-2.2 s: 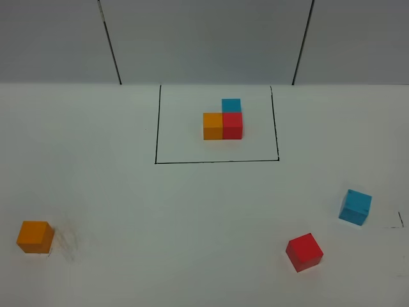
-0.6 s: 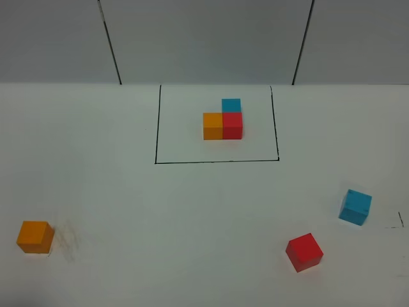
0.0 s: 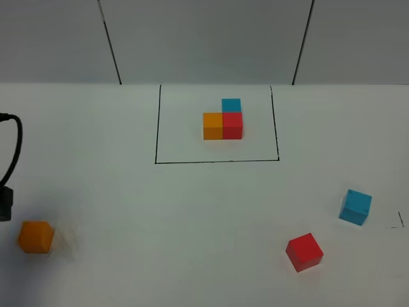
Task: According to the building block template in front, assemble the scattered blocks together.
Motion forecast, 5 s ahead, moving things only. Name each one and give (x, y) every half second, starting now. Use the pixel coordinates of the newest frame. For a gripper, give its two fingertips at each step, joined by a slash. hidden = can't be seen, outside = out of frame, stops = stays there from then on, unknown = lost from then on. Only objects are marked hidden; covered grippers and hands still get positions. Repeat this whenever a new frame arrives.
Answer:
orange block: (36, 237) (36, 237) (36, 237) (36, 237) (35, 232) (123, 192) (184, 191) (206, 212) (208, 218) stops
left gripper: (5, 220)/(0, 228) (42, 221)/(0, 228) (52, 230)/(4, 236) (58, 238)/(10, 245) (49, 235)/(15, 237) (131, 193)/(112, 201) (189, 190)/(180, 203) (210, 210)/(205, 225) (212, 216)/(207, 232) (212, 210)/(206, 237) outside

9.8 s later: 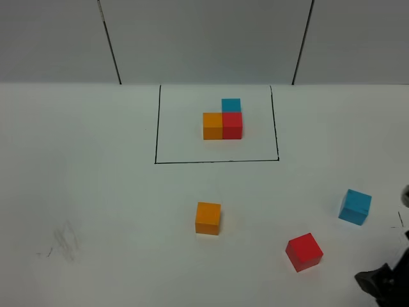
red block: (304, 253) (304, 253) (304, 253) (304, 253) (305, 252) (307, 252) (309, 251) (302, 246) (280, 232) (257, 218) (243, 213)
right gripper: (391, 306)/(408, 293) (355, 278)/(392, 254) (315, 262)/(354, 241) (302, 257)/(343, 239) (302, 259)/(341, 242) (303, 259)/(335, 244) (303, 259)/(329, 247) (296, 255)/(315, 243) (275, 243)/(287, 228) (255, 231)/(259, 213) (242, 226)/(243, 207)

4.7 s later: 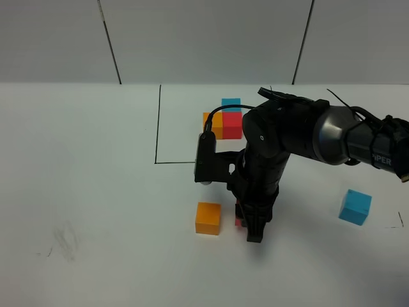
red block: (247, 212) (239, 213) (231, 215) (230, 217) (229, 218) (231, 220) (237, 222) stops
right gripper: (246, 225)/(247, 206) (239, 226)/(240, 207) (232, 228)/(233, 209) (230, 229)/(232, 210) (229, 231)/(231, 211) (231, 235)/(232, 211) (240, 227)/(252, 194) (269, 187)/(312, 164) (331, 176)/(383, 175) (343, 185)/(391, 191) (337, 194)/(384, 201)

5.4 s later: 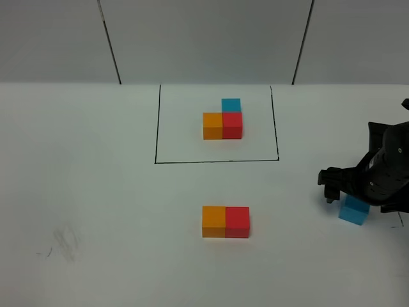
blue block: (355, 207) (356, 209) (361, 198) (350, 171) (303, 162) (269, 168) (252, 174) (245, 180) (240, 187) (236, 193) (240, 193)
right gripper: (330, 202)/(377, 210) (338, 206)/(374, 212) (348, 196)/(377, 201) (335, 169)/(365, 173) (288, 162)/(318, 164) (254, 168)/(283, 170) (238, 174)/(267, 175) (231, 181)/(259, 182) (226, 188)/(254, 189) (223, 194)/(250, 194) (227, 194)/(254, 194)

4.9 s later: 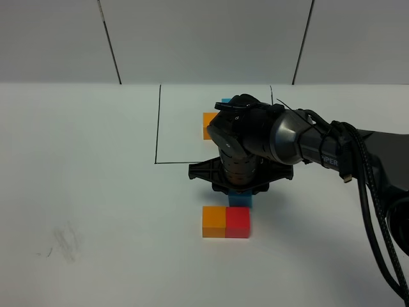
blue block: (240, 193) (241, 194) (239, 202) stops
right gripper: (227, 194)/(254, 194) (227, 194)/(255, 195) (225, 202)/(253, 203) (224, 203)/(252, 204) (221, 204)/(253, 206) (213, 169)/(254, 162) (204, 129)/(254, 113) outside outside outside outside

